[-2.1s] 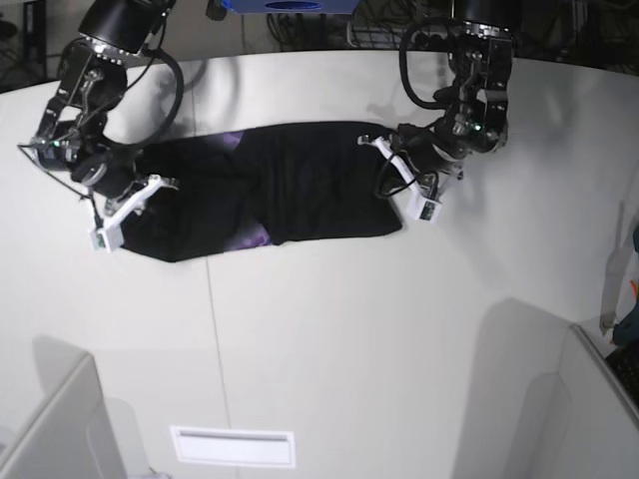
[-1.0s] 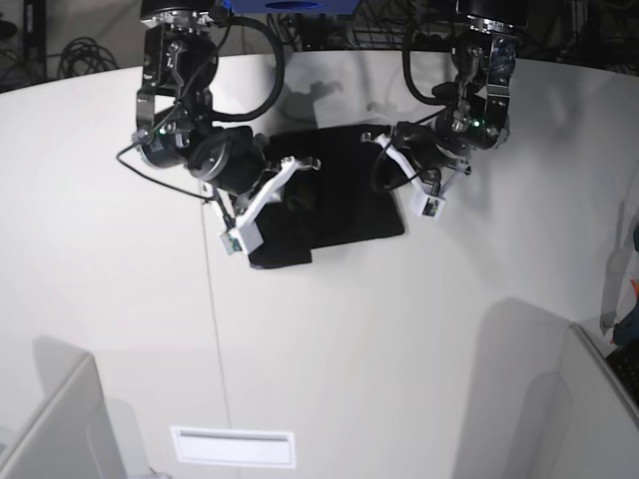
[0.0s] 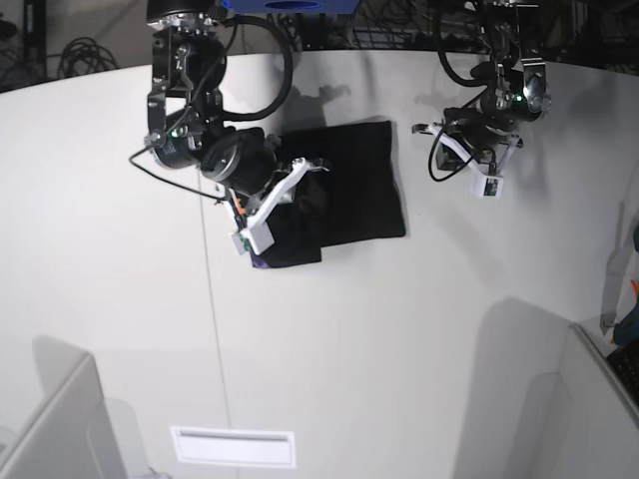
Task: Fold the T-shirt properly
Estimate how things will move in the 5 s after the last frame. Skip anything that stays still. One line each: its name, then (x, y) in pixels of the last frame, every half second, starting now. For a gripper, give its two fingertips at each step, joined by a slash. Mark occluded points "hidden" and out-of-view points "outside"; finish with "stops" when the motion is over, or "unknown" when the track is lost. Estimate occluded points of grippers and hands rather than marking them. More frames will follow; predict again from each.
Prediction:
robot's left gripper: (439, 167)/(438, 167) (499, 144)/(499, 144) (500, 138)/(500, 138) (499, 139)/(499, 139) (505, 140)/(505, 140) (552, 143)/(552, 143) (547, 145)/(547, 145) (547, 149)/(547, 149) (495, 172)/(462, 168) (420, 192)/(380, 187) (383, 196)/(351, 197)
robot's right gripper: (318, 213)/(314, 214) (342, 204)/(338, 204) (342, 210)/(338, 210) (343, 209)/(336, 209) (370, 195)/(345, 197) (446, 166)/(422, 180) (345, 170)/(345, 170) (368, 149)/(368, 149) (333, 189)/(333, 189) (264, 201)/(264, 201) (261, 198)/(261, 198)

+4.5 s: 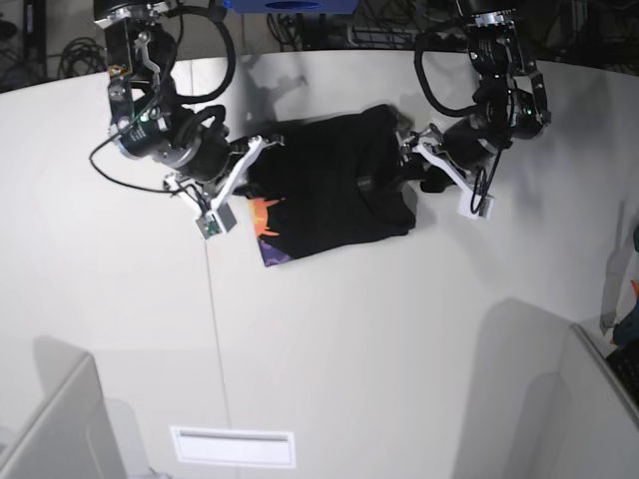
black T-shirt with orange and purple print: (327, 186) (326, 187) (325, 177) (331, 173) (323, 173) (323, 175) stops
robot's left gripper: (420, 192)/(380, 187) (383, 196)/(351, 197) (363, 200)/(356, 198) (362, 225)/(360, 216) (314, 219)/(316, 211) (318, 225)/(319, 216) (307, 281)/(311, 220) (398, 283)/(398, 283) (484, 142)/(484, 142) (475, 71)/(475, 71) outside
robot's right gripper: (264, 201)/(264, 201) (261, 198)/(261, 198) (216, 208)/(216, 208) (143, 206)/(143, 206) (132, 189)/(131, 189) (132, 193)/(131, 193) (141, 189)/(140, 189) (181, 183)/(181, 183) (254, 176)/(254, 176) (265, 134)/(265, 134) (176, 41)/(176, 41)

